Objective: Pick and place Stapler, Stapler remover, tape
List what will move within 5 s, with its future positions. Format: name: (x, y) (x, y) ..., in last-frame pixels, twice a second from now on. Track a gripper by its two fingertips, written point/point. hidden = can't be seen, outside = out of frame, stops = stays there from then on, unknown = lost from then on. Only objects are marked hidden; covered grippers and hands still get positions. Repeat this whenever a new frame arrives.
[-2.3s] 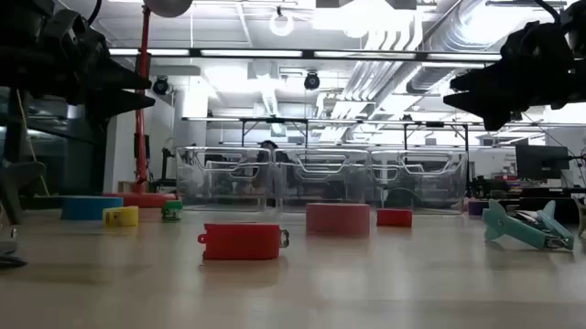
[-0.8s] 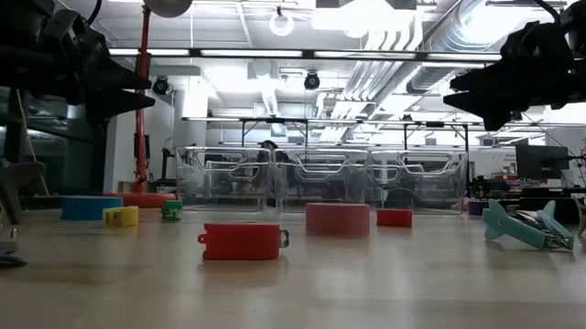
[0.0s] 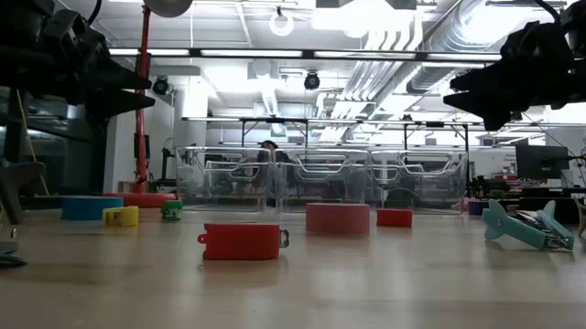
robot's right gripper: (450, 86)/(443, 101) (450, 86)/(443, 101) (449, 84)/(444, 104) (449, 84)/(455, 104) (438, 103)/(454, 109) (449, 128)/(464, 124) (447, 159)/(453, 154) (463, 177)/(462, 170) (458, 188)/(458, 185) (453, 191)/(467, 185) (449, 192)/(474, 183)

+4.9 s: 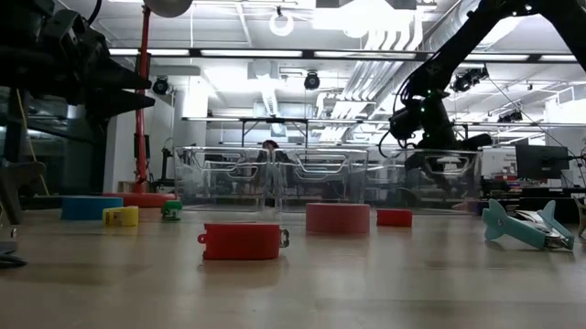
pink staple remover: (465, 205) (465, 205) (465, 205) (465, 205) (465, 205) (465, 205) (464, 205) (463, 204) (462, 202) (460, 200) (459, 190)
robot's right gripper: (449, 192)/(473, 184) (442, 175)/(468, 169) (439, 169)/(466, 166) (444, 189)/(468, 190) (456, 187)/(476, 189) (462, 197)/(479, 199) (463, 202)/(476, 204) (463, 210)/(470, 212) (467, 210)/(470, 211) (464, 209)/(469, 209) (460, 191)/(466, 191)

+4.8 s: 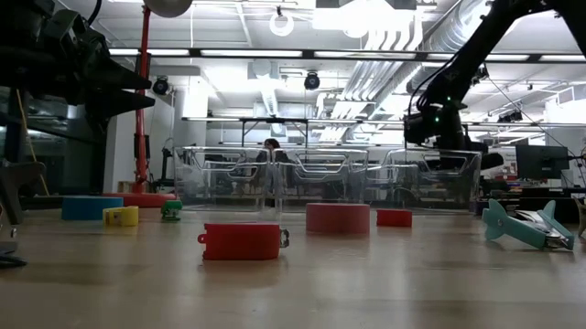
pink staple remover: (460, 198) (451, 176) (423, 158) (394, 162) (385, 180) (383, 201) (381, 202) stops
robot's right gripper: (461, 200)/(467, 200) (446, 178)/(453, 179) (413, 149)/(420, 150) (392, 155)/(399, 156) (383, 171)/(390, 173) (377, 170)/(394, 173) (415, 141)/(433, 142) (460, 148)/(482, 142) (470, 179)/(494, 181) (470, 197)/(492, 202) (462, 210)/(481, 215)

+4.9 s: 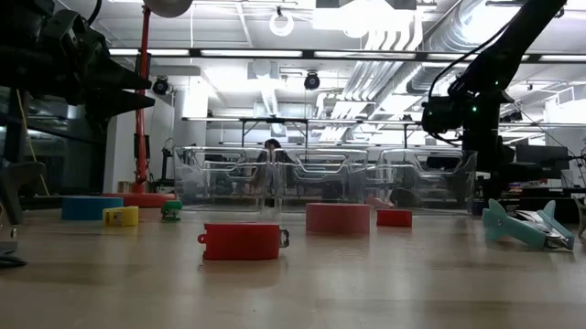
purple tape roll: (479, 207) (479, 207) (442, 174) (405, 141) (355, 124) (315, 141) (318, 165) (322, 179) (326, 194) (329, 203) (329, 203)
robot's right gripper: (461, 209)/(482, 215) (468, 210)/(471, 211) (469, 187)/(472, 188) (412, 128)/(414, 128) (334, 119)/(335, 121) (299, 134)/(301, 136) (310, 163)/(313, 164) (323, 182)/(326, 183) (321, 181)/(328, 184) (316, 166)/(328, 172) (368, 139)/(380, 140)

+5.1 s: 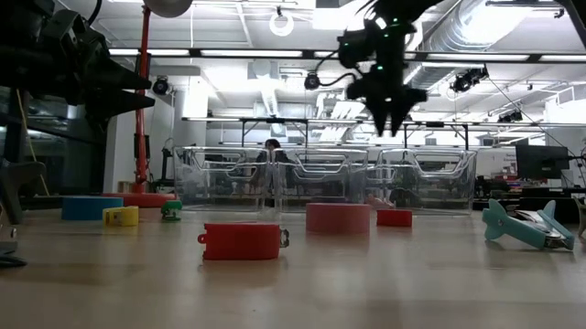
pink staple remover: (377, 202) (377, 202) (377, 202) (377, 202) (392, 203) (392, 203) (392, 203) (393, 203) (394, 203) (392, 201) (381, 203)
clear plastic bin: (419, 181) (419, 181) (419, 181) (419, 181) (435, 181) (434, 181) (433, 181) (434, 181) (435, 181) (435, 180) (423, 180)
robot's right gripper: (383, 136)/(394, 136) (444, 128)/(452, 127) (509, 152)/(520, 148) (520, 179)/(533, 173) (520, 188)/(532, 181) (480, 177)/(501, 173) (479, 172)/(500, 171) (488, 171)/(502, 173) (493, 187)/(507, 187) (462, 188)/(479, 188) (459, 185)/(476, 186)

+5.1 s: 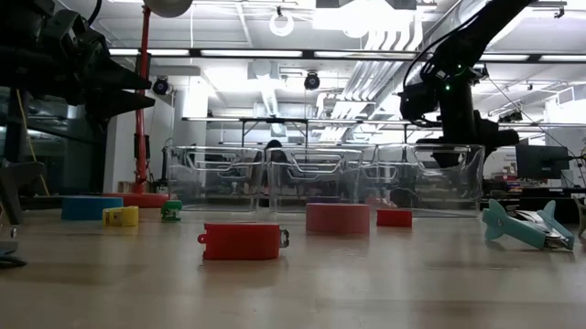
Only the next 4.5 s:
robot's right gripper: (458, 186)/(474, 187) (451, 180)/(463, 182) (467, 172)/(479, 176) (471, 167)/(486, 169) (493, 177)/(502, 178) (496, 179)/(513, 176) (492, 180)/(503, 178) (512, 175)/(525, 173) (519, 171)/(535, 169) (514, 183)/(526, 181)

